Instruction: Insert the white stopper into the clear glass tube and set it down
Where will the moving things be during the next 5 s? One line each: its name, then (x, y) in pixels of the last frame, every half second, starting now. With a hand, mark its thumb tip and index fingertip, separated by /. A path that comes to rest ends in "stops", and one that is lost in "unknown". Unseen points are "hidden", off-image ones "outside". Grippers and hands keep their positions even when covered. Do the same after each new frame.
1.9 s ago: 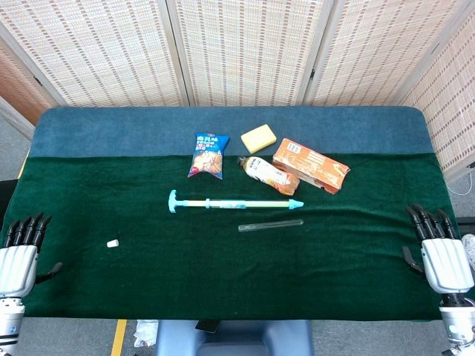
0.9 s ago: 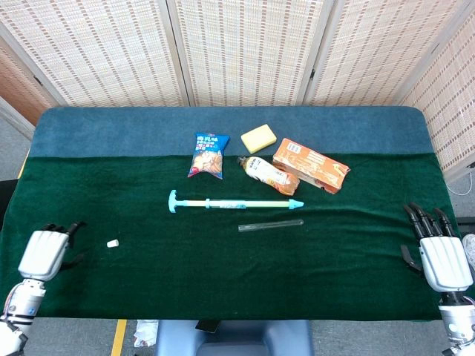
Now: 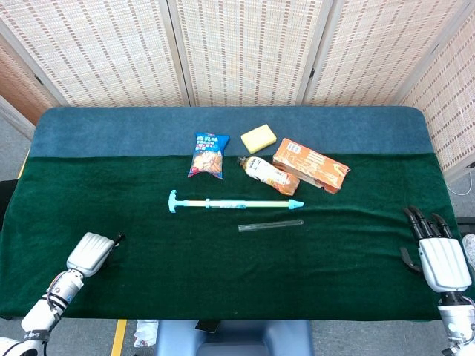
left robot hand: (114, 250)/(122, 237) (105, 250)/(114, 239) (98, 253)/(107, 243) (94, 254)/(103, 242) (99, 259)/(107, 233) (103, 260)/(109, 234) (102, 255)/(109, 237) (103, 251)/(107, 239) (103, 251)/(106, 240) (104, 247)/(106, 236) (104, 244)/(107, 233)
right robot hand: (402, 248)/(405, 209) (402, 248)/(404, 209) (401, 248)/(403, 208) (402, 248)/(405, 209) (404, 249)/(407, 209) (404, 249)/(407, 209) (405, 248)/(407, 208) (404, 248)/(407, 208) (404, 249)/(407, 209) (396, 246)/(396, 207) (348, 239)/(339, 207)

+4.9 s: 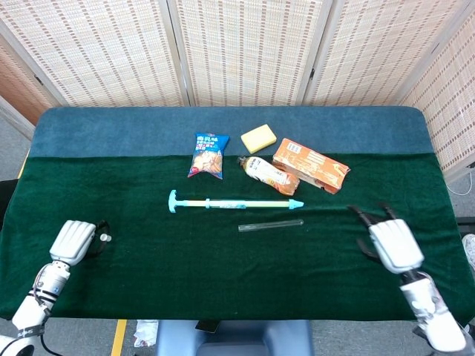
white stopper: (105, 237) (104, 243) (104, 246) (104, 247) (102, 248) (101, 247) (109, 236) (121, 224) (143, 222) (157, 222) (163, 223)
clear glass tube: (271, 225) (271, 225) (271, 225) (271, 226) (270, 226) (268, 226) (265, 227) (255, 227) (232, 229) (216, 230) (210, 231)
left robot hand: (105, 243)/(108, 232) (103, 248)/(106, 237) (103, 250)/(106, 240) (103, 252)/(106, 241) (102, 252)/(105, 242) (101, 252)/(103, 241) (107, 240)/(109, 230) (119, 229)/(120, 218) (139, 227)/(141, 216) (153, 228)/(154, 216) (159, 228)/(160, 216)
right robot hand: (358, 240)/(350, 207) (306, 234)/(296, 208) (283, 231)/(273, 212) (281, 231)/(272, 217) (278, 231)/(271, 218) (275, 229)/(270, 219) (272, 229)/(267, 220) (261, 231)/(257, 222) (238, 234)/(235, 225) (221, 236)/(219, 227) (216, 236)/(213, 227)

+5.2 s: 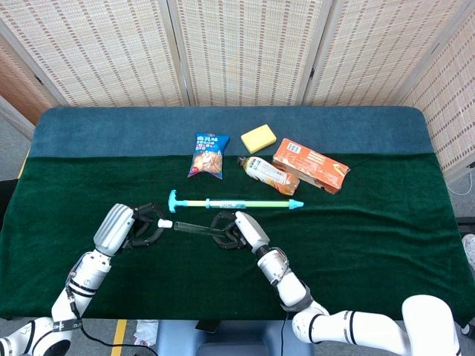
white stopper: (165, 224) (167, 224) (169, 225) (169, 225) (166, 222) (166, 225) (165, 225) (170, 230) (203, 237) (213, 240) (213, 238)
clear glass tube: (209, 231) (207, 231) (205, 231) (205, 231) (203, 231) (202, 232) (200, 234) (206, 233) (237, 233) (246, 234) (245, 231)
left robot hand: (161, 229)/(162, 217) (164, 229)/(164, 218) (165, 230)/(165, 218) (165, 229)/(165, 218) (163, 227)/(163, 216) (164, 230)/(165, 217) (164, 230)/(168, 221) (163, 231)/(168, 208) (142, 228)/(147, 197) (127, 228)/(129, 195) (94, 229)/(92, 196)
right robot hand: (214, 237)/(212, 228) (212, 236)/(209, 228) (210, 236)/(208, 228) (209, 237)/(206, 228) (208, 237)/(206, 228) (206, 238)/(204, 229) (203, 239)/(202, 229) (209, 238)/(207, 229) (243, 237)/(241, 228) (254, 238)/(251, 223) (280, 231)/(275, 202)

